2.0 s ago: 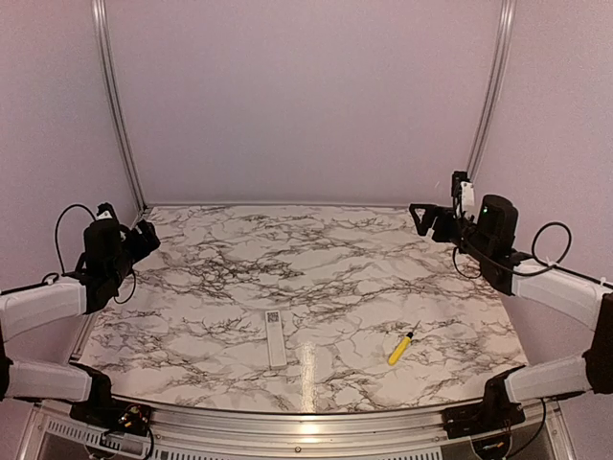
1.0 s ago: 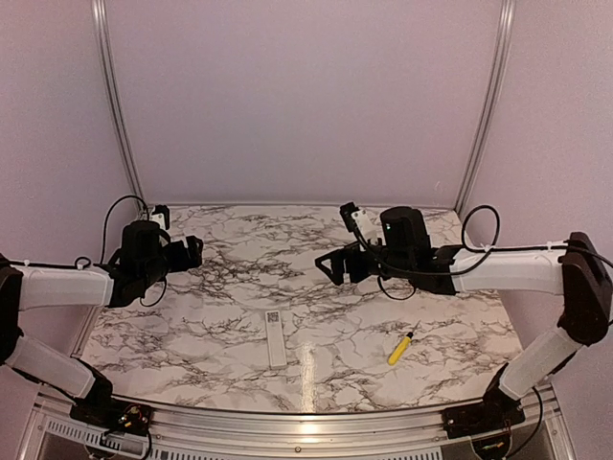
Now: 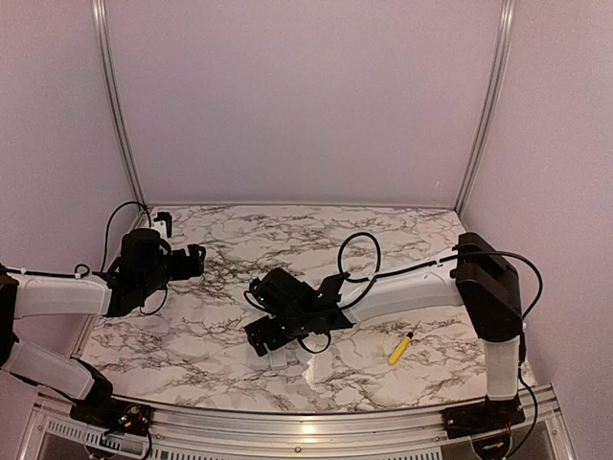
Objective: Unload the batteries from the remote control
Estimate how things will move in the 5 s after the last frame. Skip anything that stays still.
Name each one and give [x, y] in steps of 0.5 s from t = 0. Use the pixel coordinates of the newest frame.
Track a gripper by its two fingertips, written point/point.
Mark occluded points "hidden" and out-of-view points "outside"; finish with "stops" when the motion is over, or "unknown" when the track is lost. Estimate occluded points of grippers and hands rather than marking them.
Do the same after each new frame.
white remote control: [276, 339] [276, 339] [275, 345] [275, 346] [271, 347] [272, 346] [288, 306] [293, 290] [292, 281] [286, 281] [275, 294]
white battery cover: [278, 356] [278, 356] [294, 358] hidden hidden hidden hidden hidden hidden hidden [294, 300]
robot's left gripper: [172, 254]/[204, 250] [173, 253]/[204, 249] [173, 253]/[204, 249] [173, 253]/[205, 250] [177, 256]/[208, 253] [180, 257]/[210, 254] [179, 252]/[210, 248] [202, 253]/[227, 253] [229, 267]/[245, 269] [250, 275]/[264, 282] [259, 279]/[270, 288]
robot's right gripper: [251, 340]/[285, 323] [258, 349]/[288, 334] [274, 354]/[296, 339] [277, 365]/[296, 347] [281, 364]/[290, 354] [284, 361]/[292, 350] [298, 322]/[307, 311] [308, 307]/[317, 294] [307, 299]/[315, 284] [302, 299]/[309, 283] [298, 312]/[303, 296]

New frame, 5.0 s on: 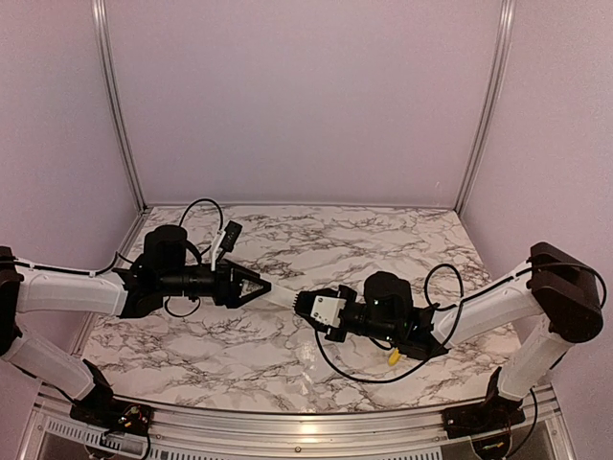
white remote control: [275, 294] [276, 296] [275, 295] [270, 287] [259, 274] [227, 255] [241, 265] [258, 263] [260, 260] [260, 258] [260, 265]
white battery cover: [294, 300] [295, 301] [294, 300] [289, 290] [279, 274] [242, 252] [259, 263] [278, 261] [280, 259] [280, 255] [280, 262]
robot's left gripper: [258, 278]/[270, 287] [263, 286]/[272, 295] [272, 291]/[274, 293] [270, 285]/[273, 287] [252, 267]/[256, 269] [221, 251]/[226, 252] [237, 260]/[241, 261] [250, 260]/[253, 261] [252, 258]/[254, 258] [250, 256]/[253, 256] [250, 269]/[253, 268]
robot's right gripper: [298, 311]/[303, 295] [296, 311]/[301, 295] [298, 309]/[302, 293] [294, 309]/[312, 267] [306, 289]/[333, 252] [315, 265]/[348, 238] [310, 259]/[342, 237] [300, 261]/[327, 242] [298, 266]/[324, 251] [295, 273]/[320, 260] [284, 297]/[308, 285]

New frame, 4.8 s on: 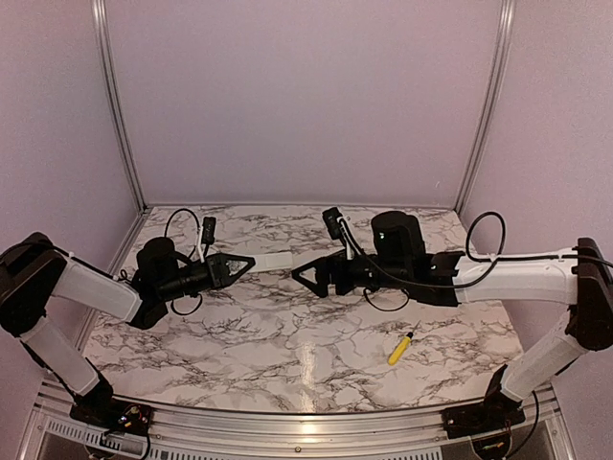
white remote control: [260, 263] [261, 268] [262, 272] stops
white battery cover: [280, 260] [281, 265] [282, 270] stops
robot's right gripper: [292, 275]/[317, 266] [285, 300]/[310, 289] [277, 286]/[303, 275] [270, 287]/[296, 277] [279, 282]/[306, 274] [276, 274]/[298, 266] [277, 274]/[290, 268] [277, 275]/[287, 270] [279, 277]/[288, 273] [278, 282]/[300, 274] [269, 275]/[296, 266]

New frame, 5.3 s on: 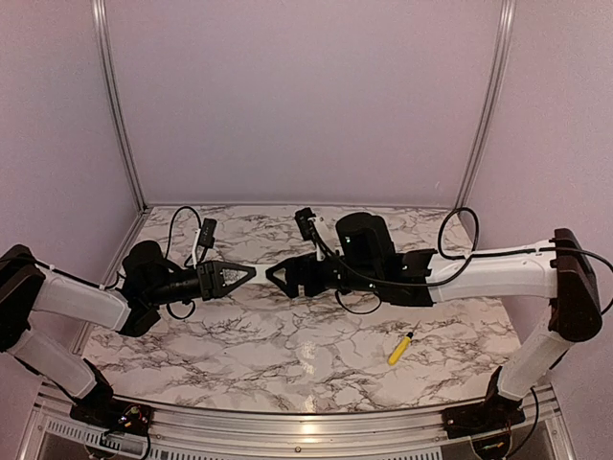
white battery cover: [282, 273] [282, 272] [284, 274] [287, 274] [290, 275] [290, 275] [288, 283] [278, 297] hidden hidden hidden
robot's right gripper: [267, 274]/[294, 266] [272, 275]/[298, 268] [274, 274]/[298, 268] [277, 274]/[295, 270] [281, 275]/[295, 271] [284, 276]/[291, 274] [281, 280]/[282, 280] [272, 284]/[273, 284] [275, 272]/[275, 272] [304, 252]/[304, 252] [308, 265]/[308, 264]

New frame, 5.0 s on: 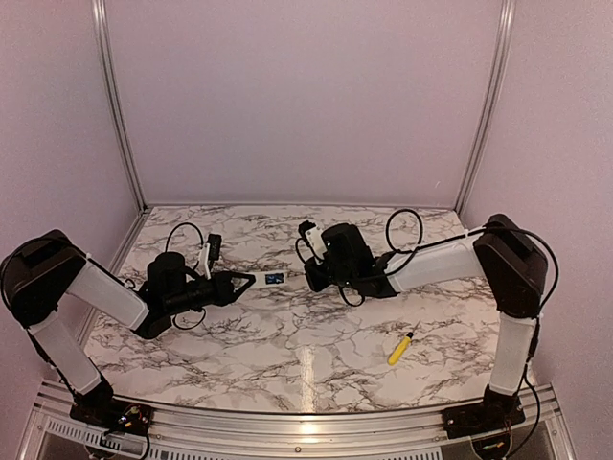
white remote control: [255, 281] [255, 276] [255, 274] [258, 277] [272, 292] [290, 315] [294, 331] [290, 332] stops
robot's left gripper: [249, 278]/[253, 278] [249, 275]/[253, 274] [248, 272]/[251, 271] [250, 274]/[253, 273] [264, 284]/[267, 284] [284, 314]/[287, 313] [289, 328]/[293, 327] [278, 329]/[287, 328] [267, 318]/[287, 318] [243, 295]/[274, 296] [238, 284]/[269, 286]
robot's right gripper: [308, 265]/[308, 264] [306, 279]/[306, 279] [307, 291]/[312, 290] [316, 297]/[326, 294] [332, 301]/[360, 294] [341, 300]/[374, 293] [346, 319]/[379, 309] [353, 318]/[386, 310] [356, 318]/[389, 311] [365, 323]/[400, 319] [375, 325]/[405, 326]

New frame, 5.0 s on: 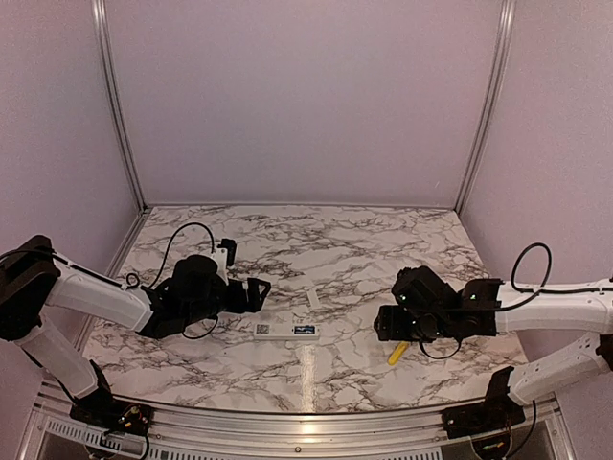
yellow-handled screwdriver: [402, 346] [402, 346] [401, 346] [398, 346] [394, 343] [367, 327] [335, 323] [312, 344] [306, 347] stops
robot's left gripper: [237, 284]/[269, 286] [245, 280]/[273, 284] [244, 277]/[272, 281] [244, 277]/[272, 281] [241, 277]/[270, 283] [252, 281]/[275, 294] [271, 295]/[277, 317] [277, 313]/[272, 334] [280, 322]/[276, 337] [284, 329]/[282, 335] [285, 335]/[284, 336]
robot's right gripper: [375, 324]/[405, 325] [382, 339]/[408, 341] [391, 346]/[409, 349] [394, 344]/[403, 345] [390, 341]/[397, 342] [363, 330]/[368, 329] [333, 331]/[336, 327] [316, 353]/[317, 347] [308, 355]/[309, 350] stops

